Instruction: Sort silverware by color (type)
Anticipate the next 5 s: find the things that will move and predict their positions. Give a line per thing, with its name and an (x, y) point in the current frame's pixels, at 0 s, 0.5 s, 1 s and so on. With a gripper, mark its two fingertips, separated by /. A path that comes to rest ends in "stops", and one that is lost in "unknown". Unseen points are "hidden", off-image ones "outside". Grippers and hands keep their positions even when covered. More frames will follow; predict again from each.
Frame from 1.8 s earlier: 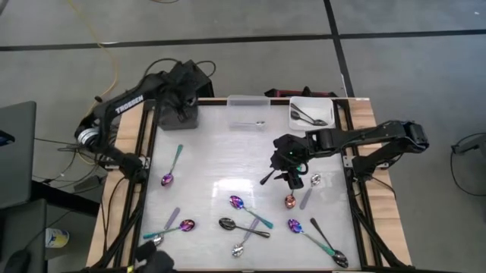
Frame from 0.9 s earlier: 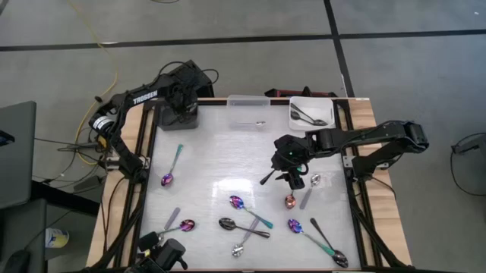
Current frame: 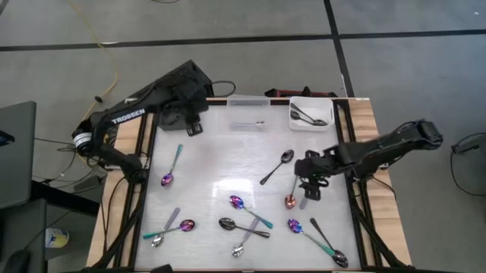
black spoon: hidden hidden hidden hidden hidden hidden hidden hidden (288, 99) (296, 100) (300, 104)
robot's left gripper: (196, 112)/(197, 116) (183, 109)/(186, 114) (180, 116)/(184, 122) (182, 119)/(184, 124) (183, 118)/(183, 118) (181, 111)/(181, 111) (181, 115)/(181, 115) (194, 103)/(194, 104) (274, 95)/(274, 95) (306, 98)/(306, 98) (303, 101)/(303, 102)
robot's right gripper: (299, 188)/(299, 177) (298, 187)/(296, 176) (298, 175)/(295, 164) (300, 171)/(297, 160) (296, 171)/(296, 161) (297, 170)/(298, 159) (299, 168)/(299, 157) (301, 164)/(301, 153) (308, 144)/(312, 133) stops

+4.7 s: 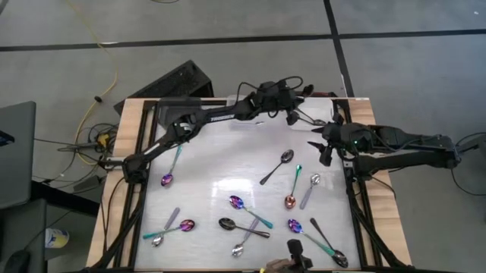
black spoon: (301, 102) (299, 105) (300, 112) hidden hidden hidden hidden (302, 114) stops
robot's left gripper: (305, 100)/(305, 100) (302, 99)/(303, 102) (302, 91)/(304, 96) (294, 85)/(297, 91) (239, 56)/(242, 63) (223, 74)/(226, 81) (225, 78)/(228, 84) (216, 93)/(218, 99) (223, 120)/(224, 127) (218, 136)/(218, 142) (228, 134)/(227, 140)
robot's right gripper: (308, 142)/(312, 131) (308, 142)/(312, 131) (308, 142)/(312, 131) (308, 143)/(311, 132) (282, 132)/(286, 122) (279, 117)/(279, 117) (286, 104)/(286, 104) (298, 159)/(298, 159) (311, 187)/(311, 186) (297, 192)/(297, 191) (296, 187)/(292, 183)

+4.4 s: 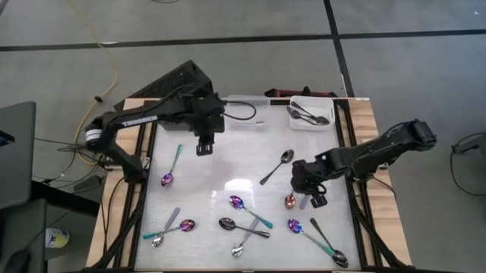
copper spoon with green handle: (292, 191) (290, 189) (288, 188) (276, 170) (253, 132) (247, 121) (248, 116) (248, 116) (248, 115) (245, 114) hidden
robot's left gripper: (215, 135)/(215, 142) (227, 134)/(227, 140) (227, 134)/(227, 141) (210, 133)/(211, 139) (232, 132)/(233, 140) (240, 126)/(242, 133) (243, 122)/(245, 129) (250, 120)/(253, 126) (250, 120)/(250, 121) (237, 111)/(237, 111) (178, 105)/(178, 105)
robot's right gripper: (298, 193)/(298, 192) (297, 188)/(293, 184) (295, 190)/(291, 186) (282, 180)/(281, 180) (250, 132)/(250, 132) (246, 122)/(246, 122) (247, 117)/(247, 116) (247, 119)/(247, 118) (247, 117)/(248, 116) (253, 126)/(257, 117) (259, 137)/(263, 125)

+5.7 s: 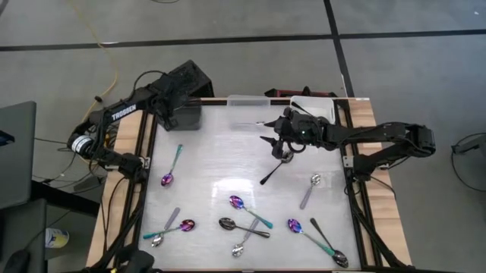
silver spoon with lavender handle: (310, 191) (310, 191) (310, 191) (310, 191) (310, 191) (310, 191) (310, 191) (306, 189) (302, 186) stops
robot's left gripper: (169, 114)/(169, 114) (169, 116)/(170, 117) (171, 102)/(173, 106) (225, 128)/(225, 132) (239, 154)/(237, 158) (246, 156)/(244, 161) (283, 167)/(284, 171) (290, 177)/(290, 181) (288, 178)/(288, 181) (291, 177)/(290, 183) (294, 172)/(293, 181)
robot's right gripper: (260, 137)/(264, 125) (260, 137)/(264, 125) (264, 157)/(266, 145) (297, 213)/(300, 203) (317, 239)/(326, 232) (317, 237)/(324, 228) (320, 211)/(326, 201) (313, 195)/(316, 188) (307, 191)/(307, 190) (297, 185)/(297, 184) (306, 176)/(306, 176)

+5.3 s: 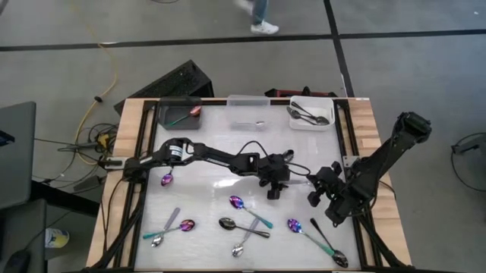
silver spoon with lavender handle: (300, 182) (291, 178) (283, 174) (275, 177) (275, 177) (276, 177) (278, 177) (280, 176) (267, 162) (252, 124) (250, 115)
robot's left gripper: (290, 179)/(289, 188) (285, 181)/(285, 182) (276, 162)/(276, 162) (261, 170)/(261, 170) (276, 169)/(272, 175) (273, 161)/(269, 168) (269, 162)/(265, 169) (264, 166)/(264, 167) (260, 163)/(260, 163) (240, 117)/(240, 118) (234, 108)/(235, 111)
robot's right gripper: (306, 175)/(306, 175) (305, 175)/(305, 175) (305, 175)/(306, 174) (305, 174)/(305, 173) (303, 174)/(304, 174) (301, 176)/(301, 176) (299, 175)/(299, 175) (296, 176)/(297, 176) stops

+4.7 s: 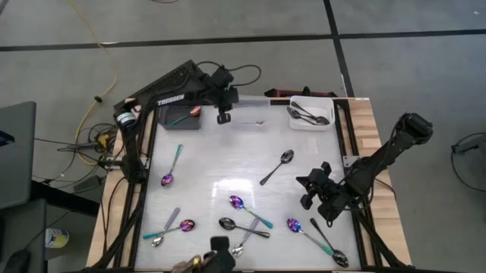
silver spoon with lavender handle: (249, 105) (250, 118) stops
iridescent purple spoon with teal handle: (172, 168) (172, 168) (172, 168) (172, 168) (173, 168) (177, 165) (188, 159) (193, 124) (181, 109) (178, 111) (177, 111)
robot's left gripper: (233, 108)/(233, 108) (233, 105)/(234, 112) (213, 126)/(214, 134) (180, 164)/(183, 171) (170, 164)/(176, 169) (170, 169)/(173, 172) (190, 161)/(190, 161) (195, 124)/(195, 124) (182, 109)/(182, 109) (177, 111)/(177, 111) (176, 112)/(178, 115)

